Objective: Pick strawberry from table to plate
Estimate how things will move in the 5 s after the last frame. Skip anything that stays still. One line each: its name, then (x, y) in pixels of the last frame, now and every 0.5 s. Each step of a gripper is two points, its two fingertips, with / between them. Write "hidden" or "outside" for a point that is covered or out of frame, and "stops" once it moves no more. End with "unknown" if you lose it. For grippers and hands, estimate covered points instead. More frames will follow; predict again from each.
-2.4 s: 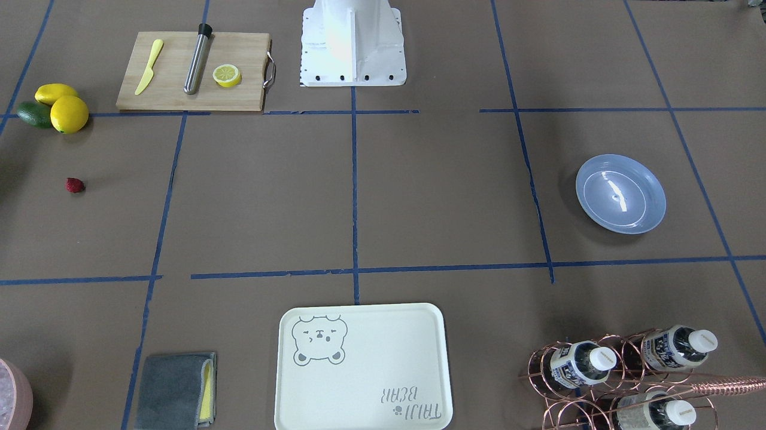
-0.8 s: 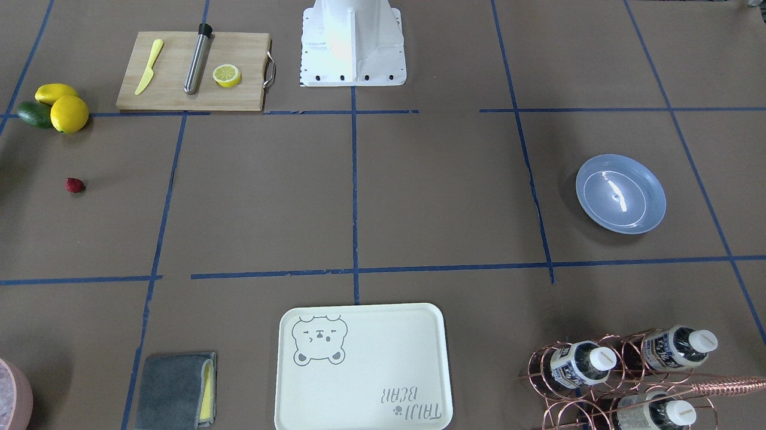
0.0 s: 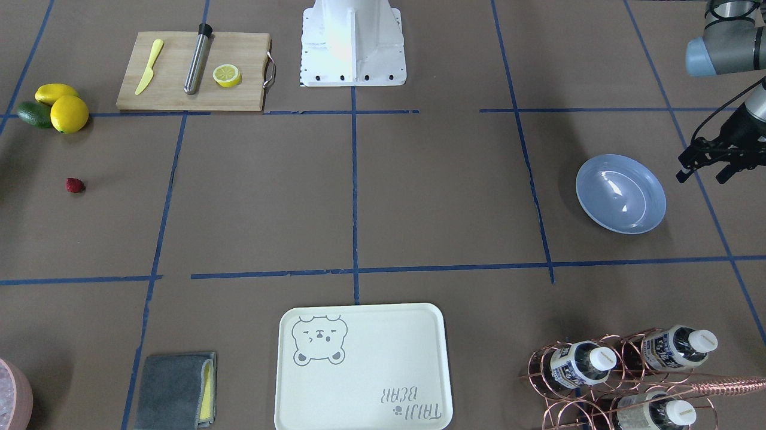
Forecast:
blue plate: (621, 193) (621, 193) (621, 193) (620, 193) (616, 193) (613, 193) (594, 193) (551, 194) (509, 195) (434, 204) (385, 203)
robot's left gripper: (718, 182)/(680, 180) (694, 190)/(661, 190) (678, 195)/(648, 195) (671, 197)/(650, 197) (666, 199)/(649, 199) (656, 199)/(652, 199) (644, 185)/(642, 184) (629, 177)/(628, 177) (551, 190)/(550, 190) (475, 197)/(474, 197) (427, 194)/(425, 194)

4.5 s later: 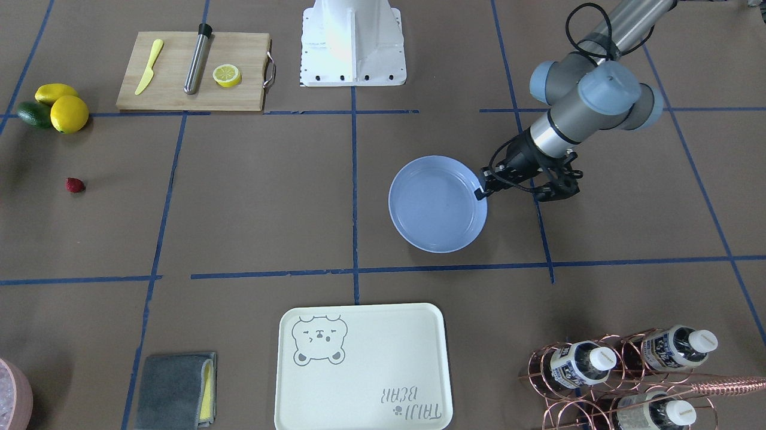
blue plate: (438, 204) (389, 203) (372, 199) (361, 195) (353, 192) stops
robot's left gripper: (480, 196)/(479, 197) (430, 195)/(429, 195) (402, 185)/(401, 185) (396, 180)/(393, 180) (425, 164)/(391, 164) (448, 165)/(409, 165) (471, 173)/(430, 172) (476, 174)/(435, 174) stops
robot's right gripper: outside outside outside outside (9, 198)/outside (58, 196)/(11, 201) (80, 186)/(34, 191) (94, 186)/(49, 192) (94, 189)/(53, 194) (91, 190)/(64, 193) (93, 189)/(70, 192)

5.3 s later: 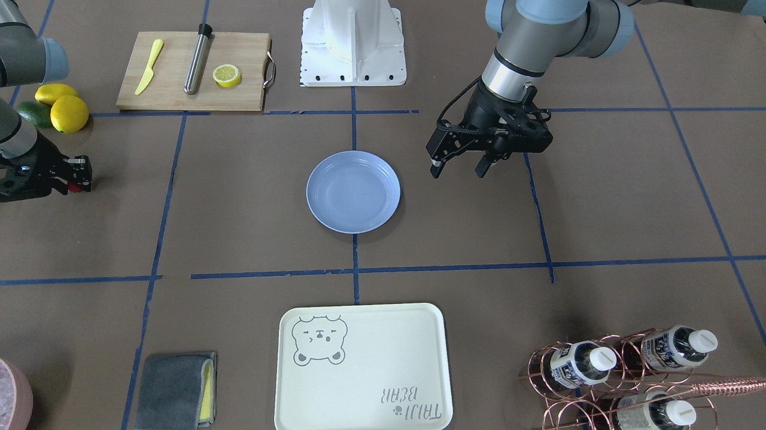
red strawberry: (75, 185) (93, 181) (110, 177) (144, 172) (242, 165) (313, 169) (344, 179) (350, 186) hidden hidden hidden
robot's left gripper: (477, 175)/(436, 175) (477, 175)/(435, 174) (509, 186)/(465, 184) (590, 203)/(541, 200) (701, 212)/(644, 204) (765, 211)/(705, 198) outside/(713, 199) stops
robot's right gripper: (92, 189)/(71, 192) (92, 187)/(77, 189) (97, 174)/(82, 177) (156, 176)/(140, 179) (263, 167)/(247, 169) (326, 175)/(311, 176) (360, 188)/(346, 188) (362, 191)/(349, 192) (360, 194)/(347, 194) (359, 196)/(346, 196) (368, 196)/(344, 197)

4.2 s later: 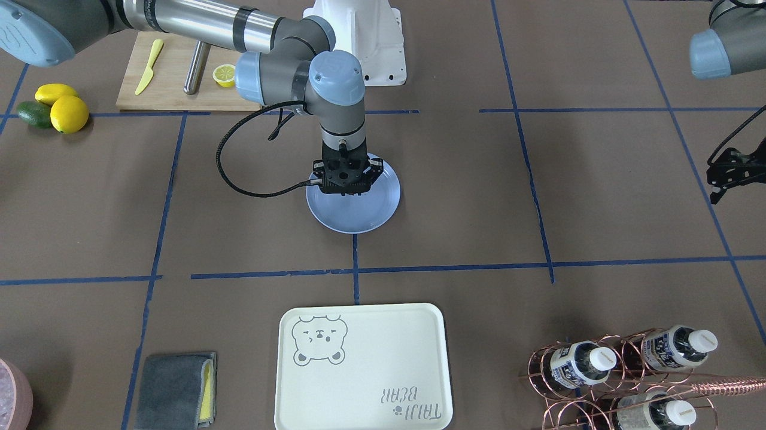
robot's left gripper: outside/(716, 201) outside/(716, 201) outside/(717, 201) outside/(723, 201) outside outside outside outside outside stops
robot's right gripper: (360, 194)/(346, 195) (360, 196)/(346, 196) (374, 194)/(341, 196) (371, 179)/(328, 181) (257, 160)/(203, 165) (88, 173)/(24, 185) outside outside outside outside outside

